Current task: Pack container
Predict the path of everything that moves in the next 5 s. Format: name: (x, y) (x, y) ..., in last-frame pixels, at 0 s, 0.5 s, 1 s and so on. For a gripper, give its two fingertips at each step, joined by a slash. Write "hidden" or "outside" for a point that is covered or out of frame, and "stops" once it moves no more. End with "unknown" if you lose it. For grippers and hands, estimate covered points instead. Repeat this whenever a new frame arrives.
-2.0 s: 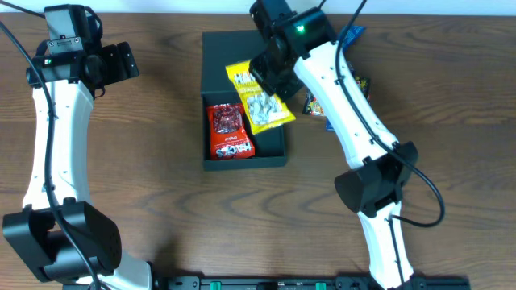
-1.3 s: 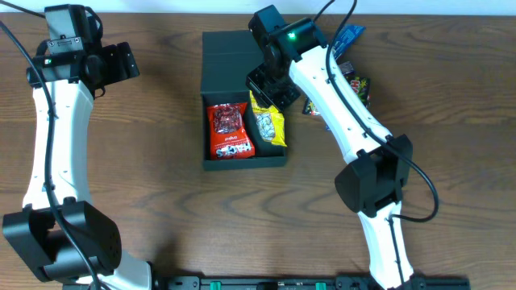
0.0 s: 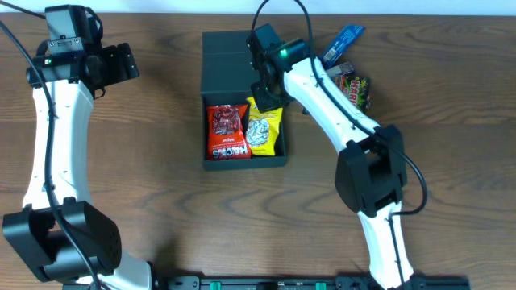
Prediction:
colourful Haribo bag: (336, 97) (336, 97) (336, 97) (336, 97) (336, 97) (331, 99) (320, 106) (328, 81) (310, 59) (249, 85) (233, 101)
blue Eclipse mint tin: hidden hidden (341, 124) (341, 124) (341, 124) (340, 128) (337, 136) stops
robot's right gripper: (271, 105)/(271, 105) (271, 107)/(271, 107) (316, 63)/(349, 54) (349, 69)/(382, 65) (343, 78)/(367, 79) (341, 85)/(355, 86) (340, 93)/(340, 93) (337, 78)/(337, 78) (303, 47)/(303, 47) (246, 76)/(246, 76) (227, 93)/(227, 93)

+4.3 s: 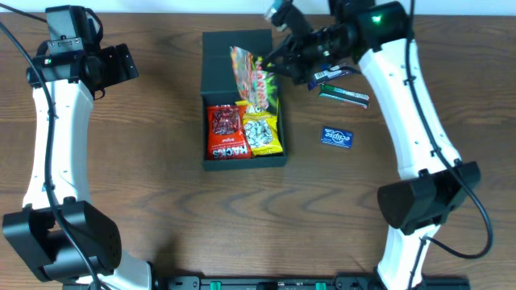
colourful Haribo bag: (255, 79) (239, 95) (224, 111) (225, 121) (234, 118) (238, 116) (240, 115) (236, 117) stops
robot's left gripper: (86, 74)/(126, 62) (84, 72)/(125, 61) (84, 72)/(125, 60) (84, 72)/(125, 60) (84, 72)/(125, 61) (84, 72)/(125, 61) (86, 78)/(127, 67) (95, 84)/(134, 73) stops
robot's right gripper: (259, 68)/(259, 68) (232, 87)/(232, 87) (224, 98)/(224, 98) (228, 110)/(228, 110) (244, 105)/(263, 100) (261, 67)/(265, 65) (286, 88)/(286, 88) (286, 118)/(286, 118) (281, 118)/(281, 118) (248, 112)/(265, 108) (243, 118)/(255, 114)

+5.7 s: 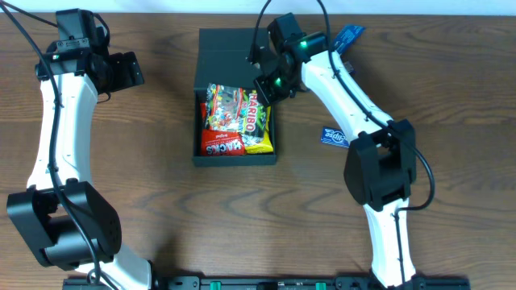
robot's right gripper: (258, 101)/(258, 101) (248, 97)/(272, 85) (239, 89)/(239, 89) (246, 107)/(246, 107) (246, 105)/(246, 105) (280, 32)/(306, 32) (305, 27)/(338, 40) (320, 30)/(349, 49) (318, 43)/(345, 62) (316, 42)/(342, 62) (315, 41)/(341, 61)

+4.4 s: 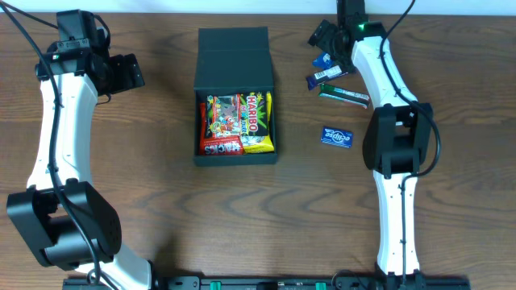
long blue cookie pack: (339, 47) (339, 47) (338, 47) (336, 48) (344, 33) (339, 33) (310, 62) (282, 90) (237, 124) (231, 130) (231, 133)
robot's right gripper: (317, 40)/(343, 60) (314, 41)/(340, 60) (319, 50)/(337, 63) (325, 56)/(335, 64) (332, 55)/(343, 61) (325, 30)/(340, 32) (272, 55)/(286, 46) (297, 119)/(308, 107) (259, 150)/(266, 136) (259, 148)/(260, 132) (259, 145)/(257, 131)

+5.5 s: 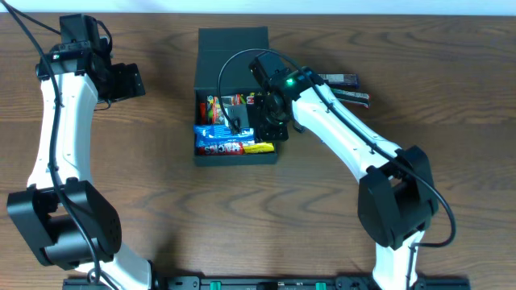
long blue cookie pack: (231, 136) (231, 141) (233, 147) stops
robot's right gripper: (256, 142)/(254, 128) (257, 147)/(255, 133) (256, 158)/(252, 121) (239, 72)/(259, 33) (274, 14)/(314, 4) (308, 5)/(341, 23) (317, 44)/(342, 70) (323, 55)/(343, 82) (324, 60)/(342, 86) (331, 69)/(342, 86) (334, 73)/(339, 82)

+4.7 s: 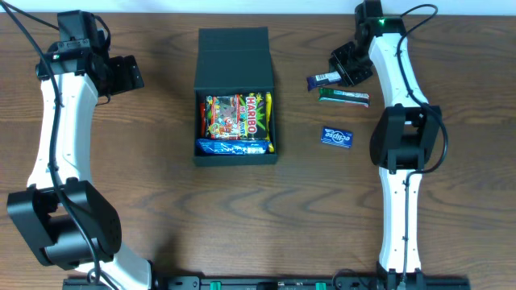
purple chocolate bar: (332, 77) (333, 78) (332, 68) (281, 87) (261, 106) (255, 118) (258, 117) stops
robot's right gripper: (333, 72)/(340, 83) (334, 74)/(339, 81) (335, 64)/(340, 70) (280, 71)/(288, 73) (243, 102)/(251, 100) (254, 114)/(261, 113) (254, 112)/(271, 110) (278, 66)/(316, 74) (330, 61)/(353, 90) (325, 77)/(343, 105) (328, 88)/(344, 111)

